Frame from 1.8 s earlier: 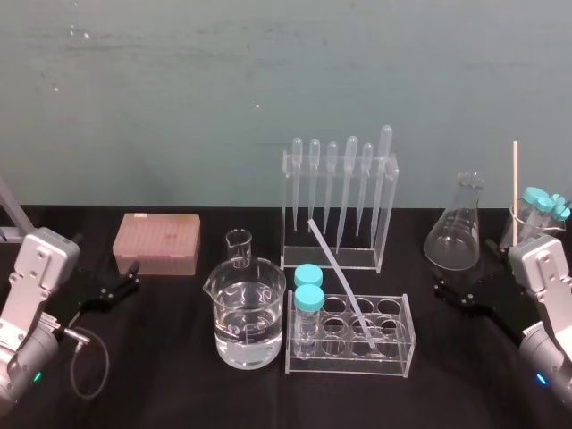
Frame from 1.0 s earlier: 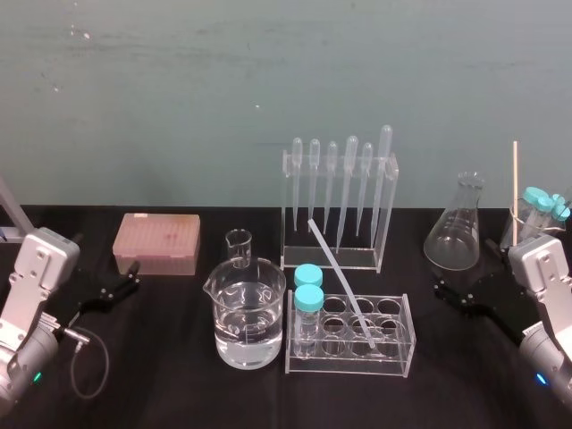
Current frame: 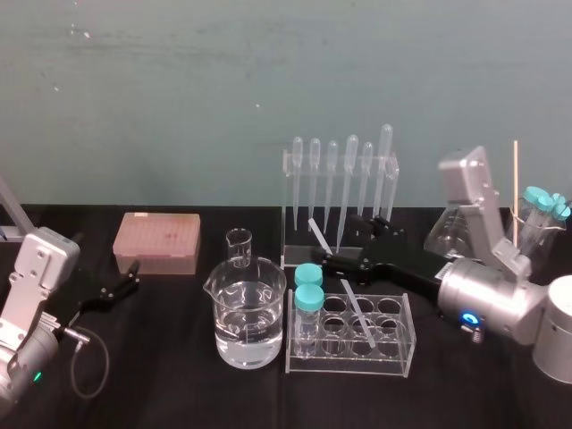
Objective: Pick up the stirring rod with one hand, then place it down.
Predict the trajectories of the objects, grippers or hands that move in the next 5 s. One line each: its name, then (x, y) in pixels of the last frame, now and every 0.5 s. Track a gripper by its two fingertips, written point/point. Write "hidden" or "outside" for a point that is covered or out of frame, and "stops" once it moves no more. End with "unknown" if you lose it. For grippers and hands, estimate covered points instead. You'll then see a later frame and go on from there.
translucent white stirring rod: (343, 282) (343, 282) (343, 282) (343, 282) (345, 281) (350, 270) (372, 225) (397, 167) (405, 163) (410, 162) (411, 166)
robot's right gripper: (311, 249)/(348, 221) (296, 248)/(333, 223) (296, 248)/(331, 223) (303, 242)/(324, 227) (315, 237)/(319, 234) (322, 218)/(325, 216) (364, 184)/(368, 182) (403, 101)/(408, 98) (409, 103)/(413, 100) (407, 107)/(411, 105) (407, 112)/(411, 109)

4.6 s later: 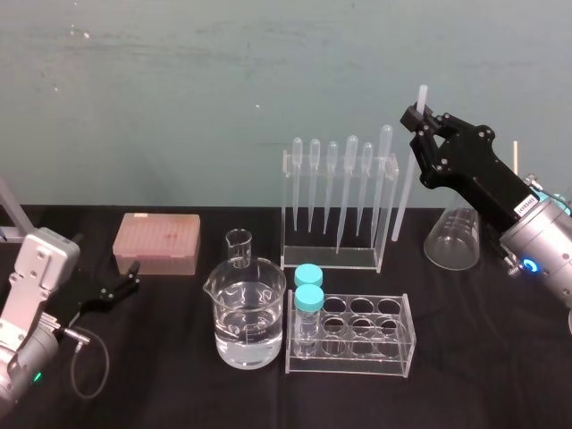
translucent white stirring rod: (410, 164) (411, 166) (409, 167) (398, 184) (386, 213) (375, 244) (366, 249) (360, 270) (359, 278) (350, 280) (347, 281)
robot's right gripper: (406, 109)/(411, 107) (407, 112)/(411, 109) (406, 112)/(410, 110) (404, 114)/(408, 112) (373, 171)/(377, 169) (365, 187)/(368, 185) (354, 202)/(358, 199) (348, 225)/(351, 223) (345, 232)/(349, 230) (339, 233)/(352, 224) (329, 238)/(360, 217)

